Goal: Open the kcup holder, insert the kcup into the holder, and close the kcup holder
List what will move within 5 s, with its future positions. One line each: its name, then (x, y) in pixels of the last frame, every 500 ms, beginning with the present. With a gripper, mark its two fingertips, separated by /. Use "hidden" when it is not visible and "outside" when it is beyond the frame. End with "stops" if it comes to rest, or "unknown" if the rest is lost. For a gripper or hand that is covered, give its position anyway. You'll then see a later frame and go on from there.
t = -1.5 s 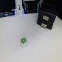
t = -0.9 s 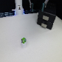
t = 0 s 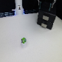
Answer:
black k-cup holder drawer with silver handle: (46, 17) (46, 17) (46, 17) (46, 17) (47, 17) (47, 17) (47, 17) (46, 19) (46, 20) (45, 22) (45, 24)
robot gripper with teal finger pads: (40, 9)/(49, 11) (41, 12)/(49, 14) (42, 15)/(50, 17) (42, 17)/(50, 20) (43, 18)/(49, 20) (43, 18)/(49, 20) (43, 19)/(49, 21) (42, 22)/(48, 24) (41, 25)/(47, 27) (40, 28)/(47, 31) (38, 31)/(46, 35)

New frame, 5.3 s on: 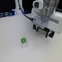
robot gripper with teal finger pads: (37, 32)/(46, 37) (35, 32)/(45, 40) (31, 32)/(37, 44) (28, 33)/(31, 46) (26, 35)/(27, 48) (25, 37)/(26, 49) (24, 36)/(24, 48) (23, 36)/(24, 47) (23, 37)/(24, 48) (23, 39)/(24, 47) (24, 40)/(24, 45)

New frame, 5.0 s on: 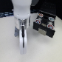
white k-cup with green lid: hidden hidden (32, 28) (38, 19) (42, 17) (46, 15) (48, 14) (48, 16) (47, 16) (47, 15) (47, 16)
robot gripper with teal finger pads: (24, 40)/(24, 45) (26, 34)/(27, 40) (30, 25)/(32, 31) (36, 17)/(40, 21) (40, 15)/(44, 18) (43, 13)/(48, 16) (46, 13)/(51, 15) (45, 15)/(50, 16) (45, 15)/(50, 17) (44, 14)/(49, 16) (44, 15)/(49, 17)

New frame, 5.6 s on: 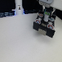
white k-cup with green lid: (47, 17) (46, 18) (46, 19) (45, 21) (45, 21) (45, 21) hidden hidden hidden hidden hidden
black k-cup holder drawer with silver handle: (45, 25) (45, 25) (45, 25) (45, 25) (45, 25) (45, 25) (45, 25) (45, 25) (45, 24) (45, 24) (46, 22)
robot gripper with teal finger pads: (44, 16)/(49, 17) (43, 17)/(49, 19) (43, 18)/(50, 20) (42, 18)/(51, 21) (43, 16)/(53, 19) (40, 17)/(51, 20) (39, 23)/(51, 27) (39, 29)/(50, 35) (39, 31)/(49, 35) (39, 30)/(50, 34) (42, 28)/(51, 30)

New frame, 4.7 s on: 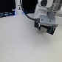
black k-cup holder drawer with silver handle: (45, 23) (46, 21) (46, 19) (46, 18) (46, 18) (46, 17) stops
robot gripper with teal finger pads: (40, 30)/(50, 33) (43, 27)/(52, 29) (46, 24)/(54, 25) (47, 22)/(55, 22) (47, 21)/(55, 21) (48, 20)/(56, 20) (50, 19)/(58, 19) (52, 18)/(60, 19) (53, 19)/(60, 19) (53, 19)/(60, 19) (53, 19)/(60, 19)

